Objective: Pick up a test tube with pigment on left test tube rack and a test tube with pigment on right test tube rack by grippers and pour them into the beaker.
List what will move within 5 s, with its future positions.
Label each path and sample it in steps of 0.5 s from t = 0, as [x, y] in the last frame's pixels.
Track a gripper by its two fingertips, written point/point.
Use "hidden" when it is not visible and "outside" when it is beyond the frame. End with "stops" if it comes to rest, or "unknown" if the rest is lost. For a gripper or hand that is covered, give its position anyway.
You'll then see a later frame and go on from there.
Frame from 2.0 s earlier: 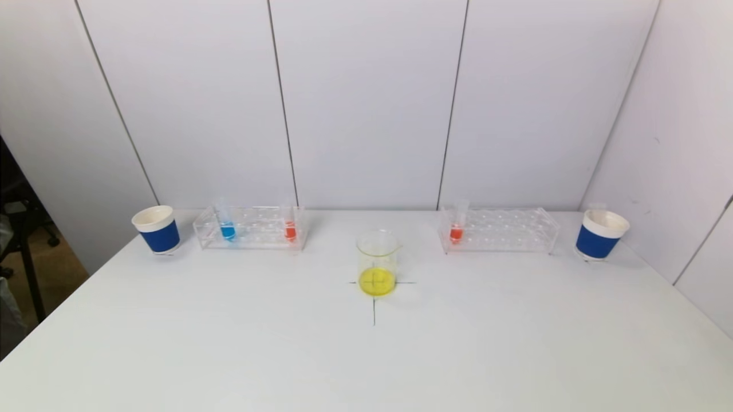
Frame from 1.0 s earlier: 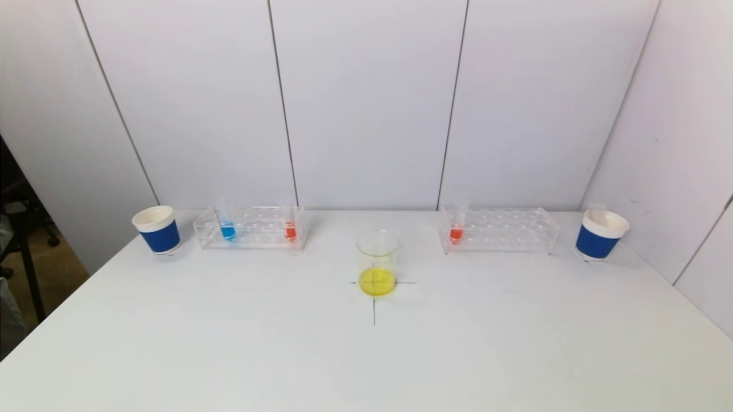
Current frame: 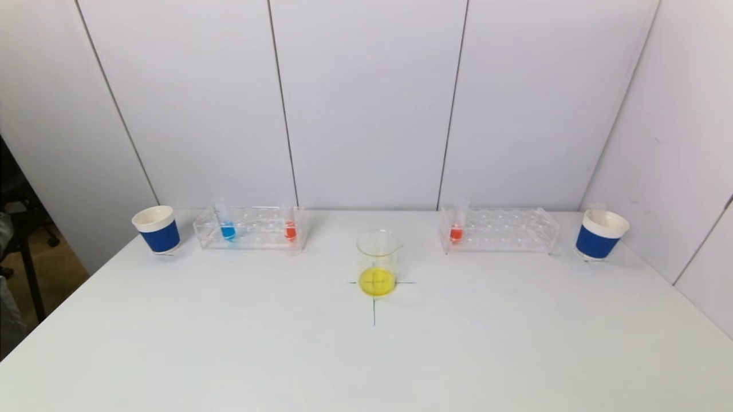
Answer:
robot's left gripper: outside outside outside outside outside outside [6, 199]/[89, 209] [101, 181]/[172, 184] [184, 189]/[243, 192] [207, 207]/[262, 210] [226, 219]/[278, 222]

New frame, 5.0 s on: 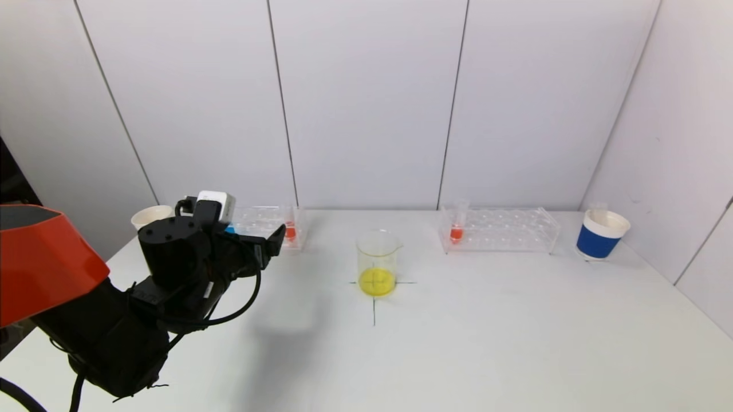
robot's left gripper: [226, 219]/[278, 222] [240, 221]/[289, 224] [247, 221]/[294, 223] [250, 216]/[295, 217] [251, 211]/[296, 213] [255, 208]/[299, 209] [256, 209]/[300, 210] [257, 207]/[301, 208] stops

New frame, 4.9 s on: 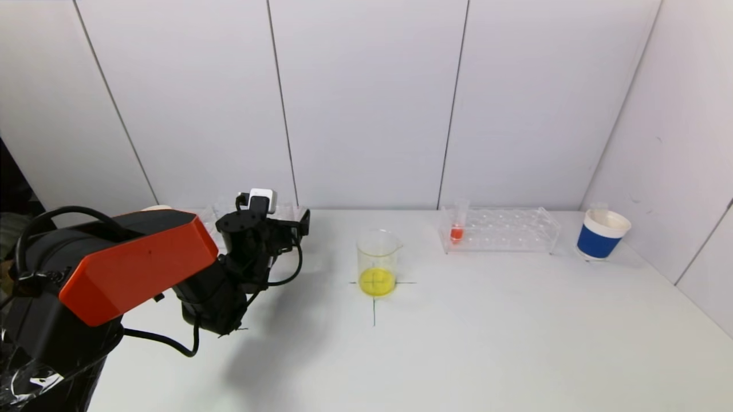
robot's left gripper: [261, 205]/[304, 207] [263, 202]/[305, 204] [264, 202]/[307, 204] [264, 202]/[307, 205] [264, 202]/[307, 205] [265, 202]/[307, 204] [265, 202]/[307, 204] [269, 201]/[302, 203] [280, 202]/[290, 202] stops

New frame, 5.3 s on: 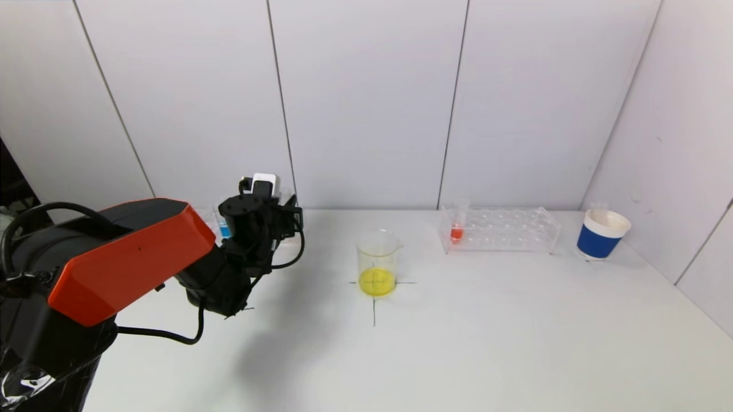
test tube with red pigment: [287, 212] [284, 191] [283, 165] [299, 158] [314, 151] [333, 161] [348, 176] [353, 179] [359, 181] [362, 184] [361, 187]
robot's left gripper: [279, 192]/[289, 192] [275, 170]/[286, 170] [273, 142]/[284, 142] [286, 115]/[298, 117] [317, 118]/[328, 123] [342, 135]/[350, 143] [358, 154]/[363, 165] [371, 161]/[374, 173] [372, 170]/[374, 182] stops

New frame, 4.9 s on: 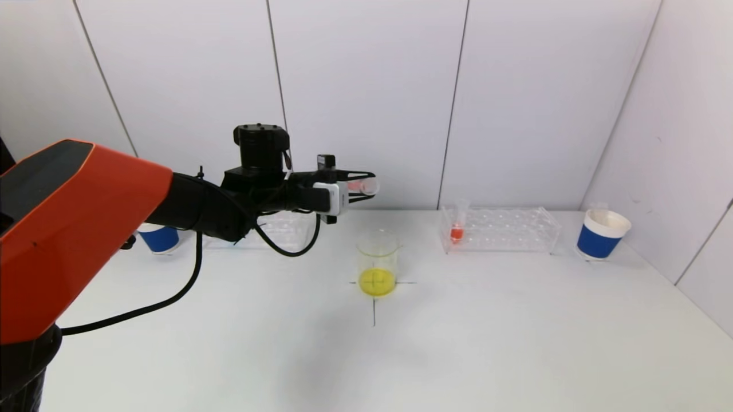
robot's left gripper: [373, 172]/[373, 184] [373, 176]/[373, 188] [374, 183]/[374, 194] stops

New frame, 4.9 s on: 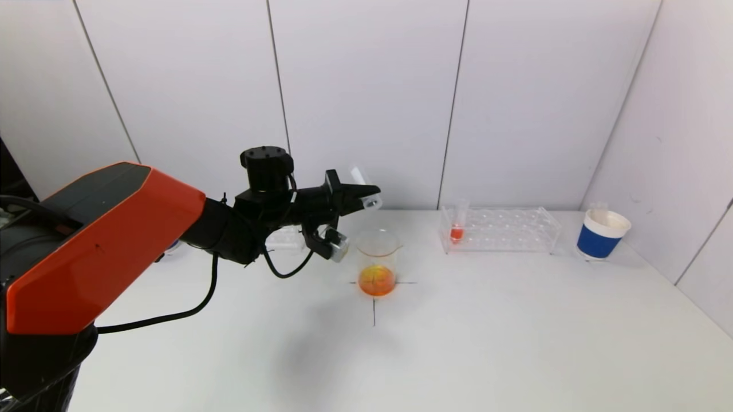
test tube with red pigment: [365, 189] [364, 182] [362, 174] [353, 154] [335, 132] [304, 120] [257, 117] [203, 120] [164, 130] [137, 144] [128, 154]
robot's left gripper: [377, 185]/[375, 193] [378, 187]/[375, 195] [375, 166]/[375, 176] [363, 140]/[366, 151] [349, 120]/[356, 130] [314, 102]/[326, 109] [265, 86]/[278, 90] [198, 85]/[213, 87] [153, 96]/[168, 96] [122, 115]/[136, 115] [113, 136]/[127, 135]

